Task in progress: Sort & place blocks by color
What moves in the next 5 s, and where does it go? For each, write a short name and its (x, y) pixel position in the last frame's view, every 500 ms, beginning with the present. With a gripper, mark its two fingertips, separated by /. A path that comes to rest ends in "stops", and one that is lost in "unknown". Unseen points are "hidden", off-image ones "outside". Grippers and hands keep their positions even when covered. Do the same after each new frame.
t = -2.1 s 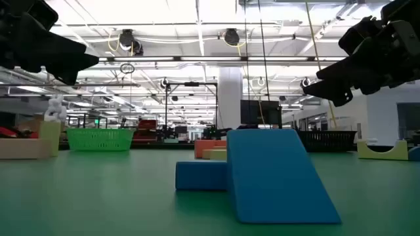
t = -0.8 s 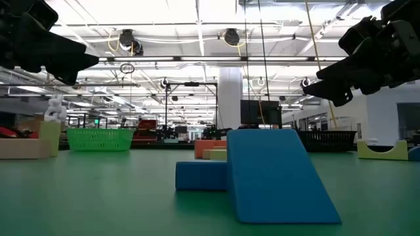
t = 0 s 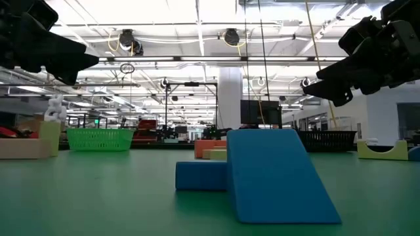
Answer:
yellow-green arch block: (383, 150) (383, 150) (383, 150) (382, 150) (382, 150) (382, 150) (387, 151) (398, 151) (397, 151) (396, 151) (318, 104)
robot's right gripper: (322, 85)/(310, 97) (320, 78)/(308, 91) (307, 44)/(298, 62) (278, 70)/(285, 78) (320, 100)/(331, 107) (365, 134)/(370, 132) (374, 134)/(379, 135) (374, 132)/(377, 136) (391, 161)/(389, 163) (385, 159)/(384, 160) (303, 103)/(306, 104)

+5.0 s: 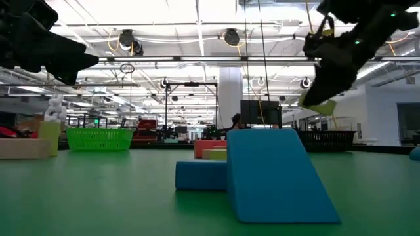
yellow-green arch block: (318, 104) (312, 111) (311, 130) hidden hidden hidden hidden hidden hidden hidden hidden
robot's right gripper: (303, 103)/(306, 104) (307, 105)/(312, 104) (301, 107)/(313, 108) (338, 112)/(347, 118) (402, 135)/(403, 134) outside outside outside outside outside outside

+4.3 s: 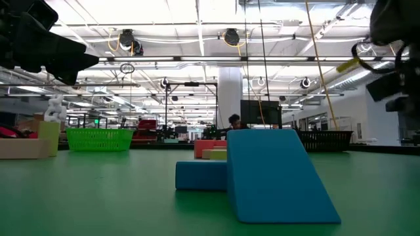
robot's left gripper: (98, 59)/(84, 48) (98, 59)/(84, 48) (98, 59)/(84, 48) (98, 59)/(84, 48) (98, 58)/(85, 47) (100, 18)/(88, 1) (103, 9)/outside (116, 11)/outside (78, 81)/(82, 68) (41, 114)/(51, 111) (49, 121)/(59, 120)
robot's right gripper: outside outside outside outside outside outside/(369, 10) outside/(307, 35) (289, 14)/(293, 45) (279, 25)/(282, 53) stops

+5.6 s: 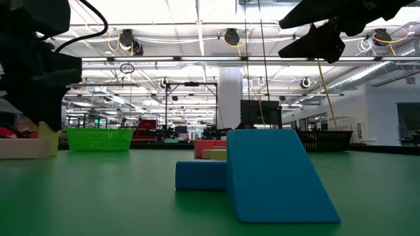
yellow-green rectangular block: (49, 138) (93, 104) hidden hidden hidden hidden (253, 38) (278, 71) (299, 103) (306, 122) (307, 130)
robot's left gripper: (49, 129)/(60, 130) (82, 105)/(90, 104) outside outside outside outside outside (194, 21)/outside (188, 45)/(192, 36) (121, 115)/(124, 111) (64, 113)/(64, 111)
robot's right gripper: (281, 27)/(281, 54) (275, 30)/(277, 56) (241, 23)/(243, 28) outside outside outside (233, 9)/(236, 11) (285, 72)/(289, 72) (296, 94)/(302, 96) (303, 122)/(308, 122) (299, 117)/(311, 118)

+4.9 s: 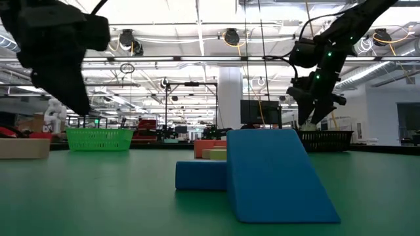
tan rectangular block: (24, 149) (24, 149) (24, 149) (55, 132) (87, 115) (118, 98) (104, 110) hidden hidden hidden hidden
robot's left gripper: (86, 114)/(88, 111) (18, 117)/(14, 119) (36, 126)/(30, 132) (30, 151)/(31, 157) (66, 137)/(71, 137) (123, 97)/(131, 98) (107, 110)/(115, 112) (113, 114)/(127, 115) (152, 84)/(161, 80) (158, 67)/(166, 60) (158, 67)/(166, 60)
robot's right gripper: (300, 121)/(311, 121) (296, 104)/(308, 106) (295, 103)/(307, 105) (295, 103)/(307, 105) (294, 102)/(305, 105) (276, 90)/(285, 94) (264, 78)/(272, 84) (250, 73)/(258, 81) (225, 97)/(232, 96) (223, 126)/(232, 127) (223, 131)/(230, 132)

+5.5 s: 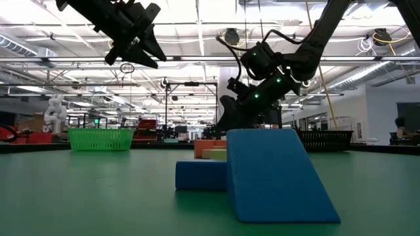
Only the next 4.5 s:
small red block: (220, 147) (220, 147) (220, 147) (220, 115) (207, 56) (203, 10) hidden hidden hidden (205, 3)
robot's left gripper: (158, 67)/(166, 60) (158, 66)/(166, 60) (158, 66)/(166, 60) (160, 67)/(168, 61) (185, 50)/(189, 45) (186, 18)/(190, 7) (207, 9)/outside outside outside (208, 2)/outside
robot's right gripper: (219, 127)/(227, 128) (214, 143)/(222, 143) (222, 147)/(224, 147) (218, 117)/(220, 118) (200, 49)/(201, 51) outside outside outside outside outside/(229, 14)

